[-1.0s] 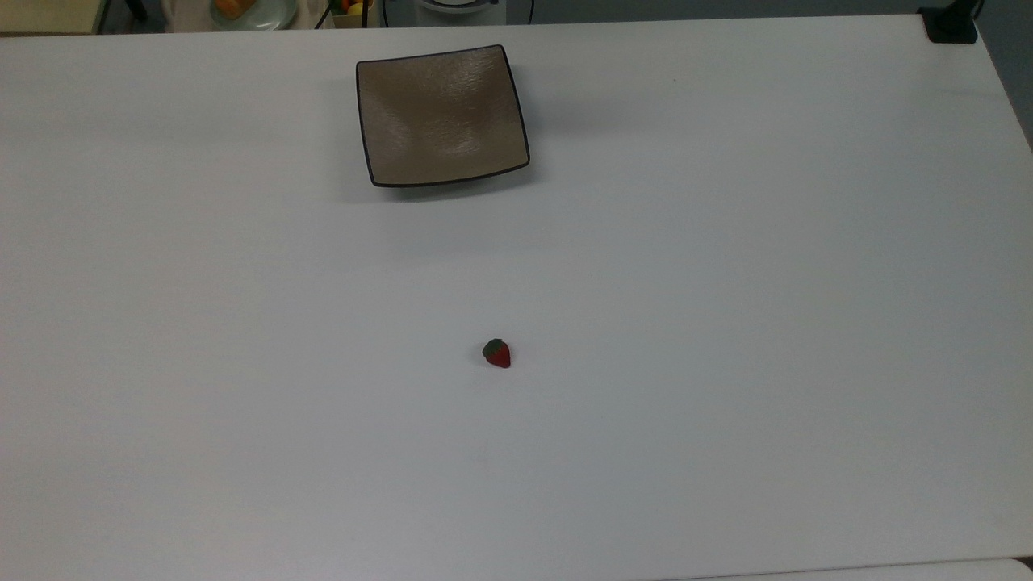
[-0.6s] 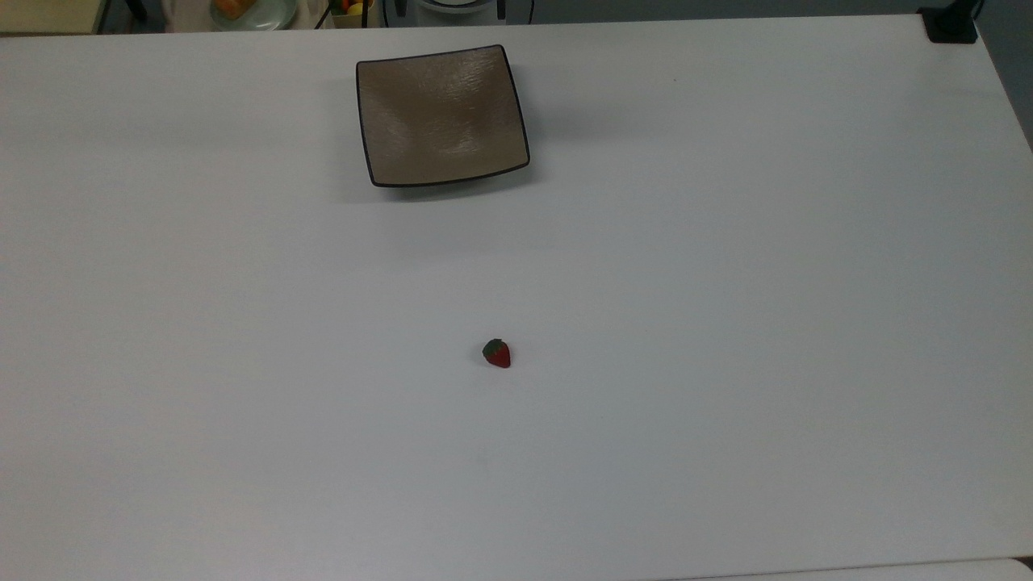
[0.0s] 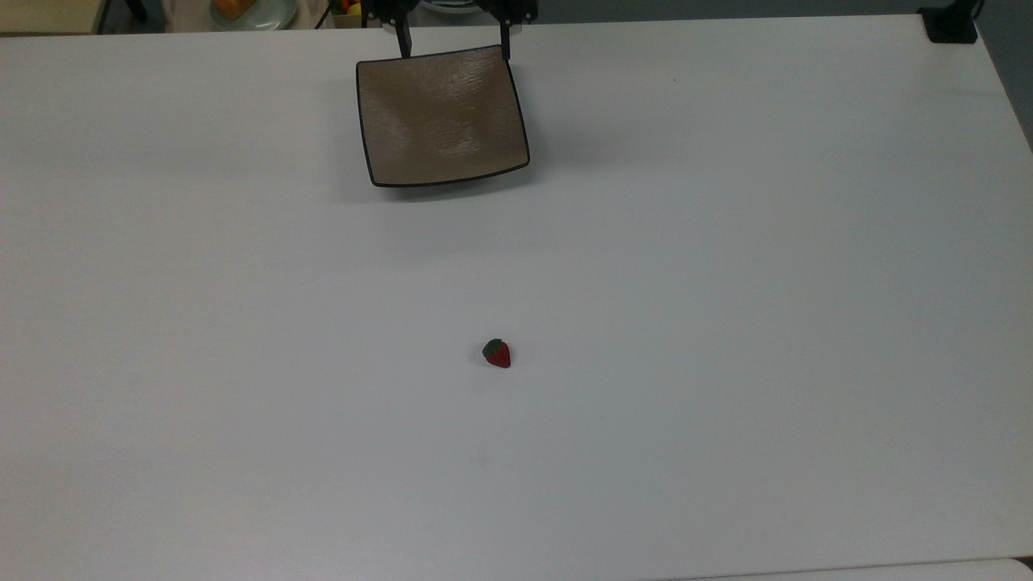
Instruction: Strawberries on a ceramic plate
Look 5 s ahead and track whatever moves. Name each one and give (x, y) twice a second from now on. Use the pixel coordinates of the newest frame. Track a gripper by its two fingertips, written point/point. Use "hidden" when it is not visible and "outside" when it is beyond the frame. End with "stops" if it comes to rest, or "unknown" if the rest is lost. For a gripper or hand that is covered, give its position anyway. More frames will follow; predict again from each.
red strawberry: (497, 353) (497, 353) (497, 353) (497, 353) (497, 353) (497, 353) (497, 353) (497, 353) (501, 352) (499, 346) (485, 311)
black two-finger gripper: (407, 56)/(505, 60) (401, 134)/(499, 137) (406, 226)/(499, 229) (424, 284)/(513, 287) (449, 329)/(533, 329) (459, 349)/(539, 346) (466, 359)/(538, 356) (470, 361)/(533, 359) (484, 364)/(520, 362) (485, 358)/(514, 357) (470, 323)/(503, 321)

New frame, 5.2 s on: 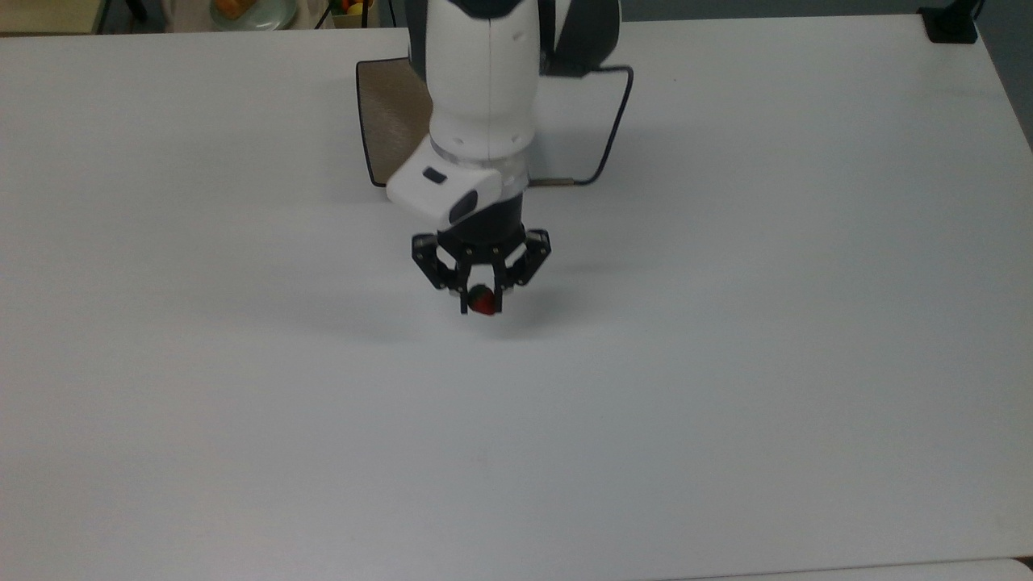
red strawberry: (481, 300) (456, 190) (439, 84) (444, 60) (449, 71) (454, 95) (456, 120) stops
black two-finger gripper: (465, 311)/(499, 310) (439, 204)/(474, 202) (425, 103)/(459, 95) (431, 79)/(462, 70) (435, 89)/(465, 80) (439, 113)/(467, 104) (438, 136)/(470, 126) (424, 137)/(483, 117) (402, 116)/(481, 96) (372, 54)/(467, 46) (381, 27)/(484, 19)

